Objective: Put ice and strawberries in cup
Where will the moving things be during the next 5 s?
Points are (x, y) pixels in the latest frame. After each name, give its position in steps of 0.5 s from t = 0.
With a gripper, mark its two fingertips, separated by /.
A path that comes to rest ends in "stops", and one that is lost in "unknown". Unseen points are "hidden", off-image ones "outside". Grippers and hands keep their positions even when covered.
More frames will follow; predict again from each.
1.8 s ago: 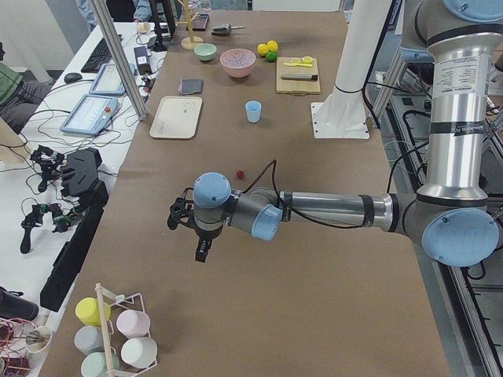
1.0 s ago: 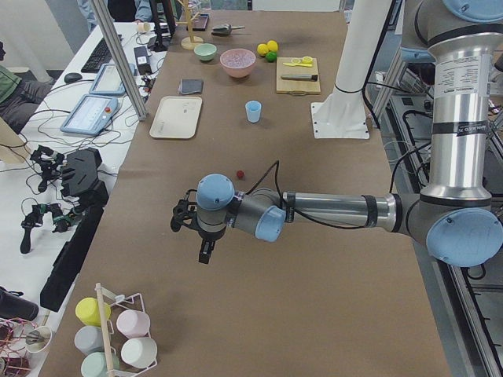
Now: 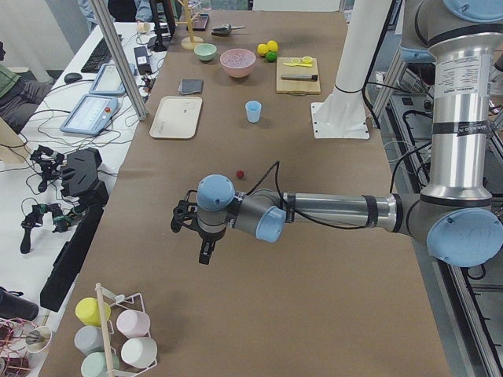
robot's right gripper: (251, 11)/(251, 5) (251, 11)/(252, 5) (251, 11)/(251, 5) (251, 11)/(251, 5) (250, 12)/(251, 6) (245, 12)/(245, 5) (238, 18)/(239, 11) (236, 31)/(238, 24) (236, 43)/(238, 33) (239, 53)/(239, 42) (239, 60)/(239, 48)

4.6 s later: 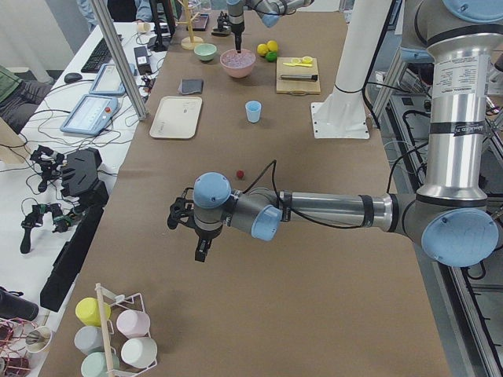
robot's left gripper: (202, 257)/(211, 231) (202, 257)/(210, 231) (201, 257)/(210, 231) (199, 256)/(208, 231) (194, 257)/(203, 231) (193, 255)/(203, 230) (191, 253)/(200, 228) stops
robot's right gripper: (239, 55)/(240, 44) (238, 61)/(237, 49) (236, 65)/(236, 52) (239, 64)/(238, 52) (239, 65)/(238, 52) (240, 66)/(239, 53) stops

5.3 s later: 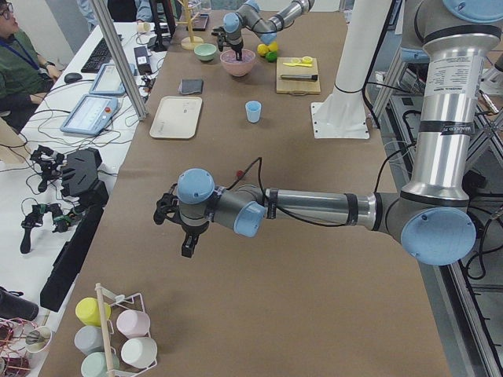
clear ice cube: (239, 60) (238, 56) (236, 52) (237, 56) (238, 65) (239, 75) (244, 84) (249, 92) (254, 100) hidden hidden
robot's right gripper: (241, 64)/(240, 58) (240, 61)/(240, 57) (237, 56)/(237, 52) (235, 54)/(235, 51) (233, 69)/(233, 66) (242, 84)/(243, 82) (251, 95)/(252, 93) (253, 99)/(254, 97) (254, 104)/(254, 101) (253, 106)/(254, 103) (253, 105)/(255, 99)

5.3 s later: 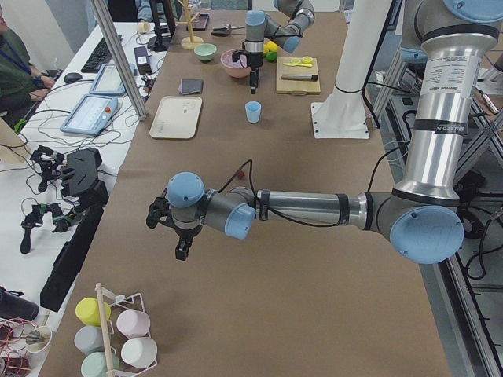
robot's right gripper: (253, 93)/(255, 88) (246, 71)/(249, 67) (243, 62)/(243, 58) (242, 57)/(238, 53) (242, 59)/(237, 54) (244, 61)/(238, 57) (245, 64)/(239, 60) (246, 66)/(241, 62) (247, 68)/(242, 64) (248, 69)/(243, 65) (247, 70)/(244, 68)

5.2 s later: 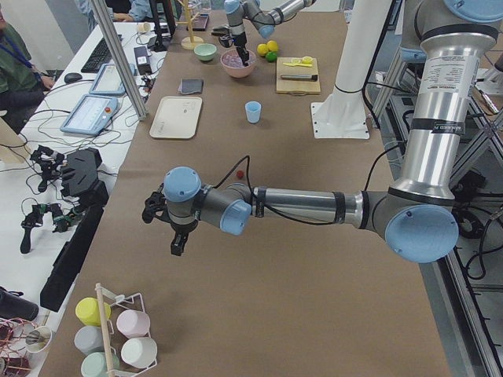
clear ice cube: (246, 65) (241, 63) (235, 60) (234, 64) (243, 83) (246, 90) (250, 97) (253, 103) hidden hidden hidden
robot's right gripper: (246, 70)/(245, 69) (243, 68)/(242, 67) (236, 63)/(234, 62) (233, 66)/(233, 65) (244, 86)/(243, 85) (252, 102)/(252, 100) (253, 106)/(253, 104) (251, 102)/(251, 97) (237, 82)/(238, 78) (227, 61)/(227, 58) (223, 51)/(221, 45)

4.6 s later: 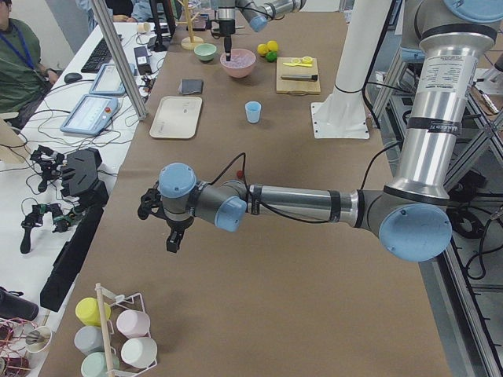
robot's right gripper: (226, 58)/(225, 55) (223, 50)/(221, 43) (229, 54)/(227, 45) (236, 61)/(233, 53) (240, 66)/(237, 58) (242, 66)/(239, 60) (246, 65)/(244, 61) stops

